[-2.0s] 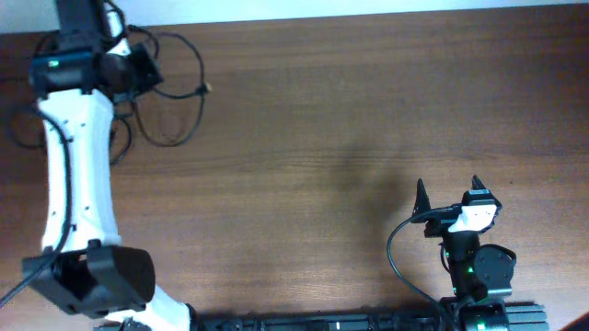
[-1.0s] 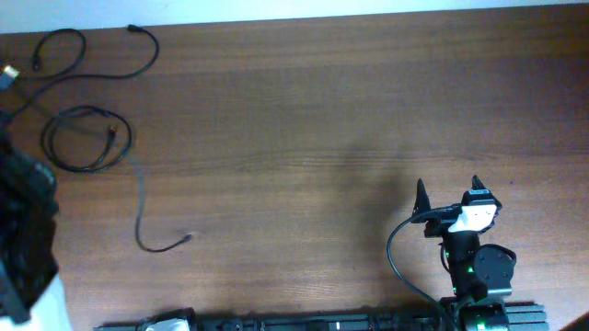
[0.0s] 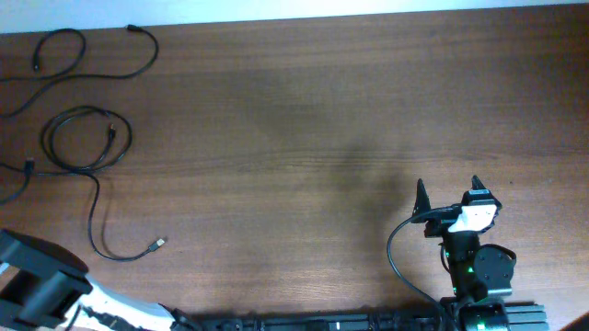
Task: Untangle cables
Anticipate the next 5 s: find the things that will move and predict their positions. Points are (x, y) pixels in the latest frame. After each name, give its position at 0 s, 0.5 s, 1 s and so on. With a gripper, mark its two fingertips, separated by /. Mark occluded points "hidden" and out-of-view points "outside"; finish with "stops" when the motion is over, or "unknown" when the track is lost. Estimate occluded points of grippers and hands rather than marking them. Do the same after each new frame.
loose black USB cable: (75, 202) (76, 204) (77, 205) (76, 205) (64, 197) (46, 178) (38, 175) (35, 200) (33, 224) (31, 221) (37, 202)
left gripper: outside outside outside (92, 180)/(97, 192) (63, 162)/(68, 174) (28, 129)/(33, 141) outside outside outside outside outside

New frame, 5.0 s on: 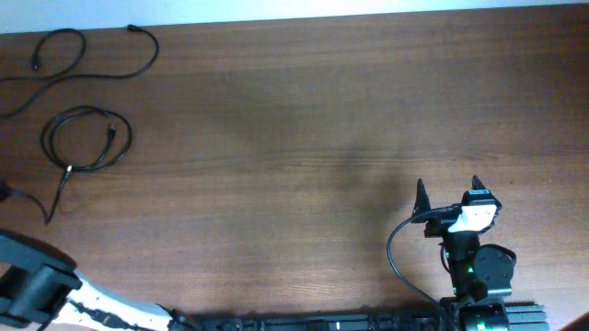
loose black USB cable: (37, 202) (39, 202) (66, 235) (72, 235) (72, 235) (70, 236) (58, 237) (50, 240) (47, 247) stops
coiled black cable: (87, 138) (87, 138) (87, 138) (87, 138) (87, 138) (85, 137) (77, 130) (73, 126) stops
left gripper: outside (27, 148)/(7, 173) outside outside (72, 178)/(78, 190) (66, 189)/(71, 200) (34, 189)/(32, 204) (20, 171)/(18, 188) (32, 126)/(39, 143) (68, 95)/(80, 115) (119, 74)/(136, 99)
right gripper: (420, 178)/(475, 175) (420, 178)/(475, 175) (420, 178)/(475, 175) (420, 178)/(475, 175) (420, 178)/(475, 175) (420, 178)/(475, 175) (420, 178)/(475, 175) (420, 178)/(475, 175) (420, 178)/(475, 175) (414, 182)/(470, 171) (405, 189)/(462, 166)

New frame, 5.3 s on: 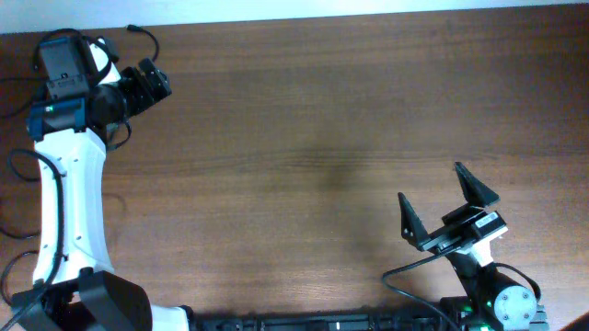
left gripper: (150, 61)/(169, 90) (150, 61)/(170, 90) (150, 61)/(170, 90) (151, 72)/(170, 103) (209, 142)/(213, 179) (205, 167)/(219, 195) (183, 179)/(214, 192) (160, 191)/(208, 190) (156, 193)/(208, 191) stops
right gripper: (399, 193)/(457, 163) (407, 191)/(464, 169) (415, 188)/(471, 175) stops

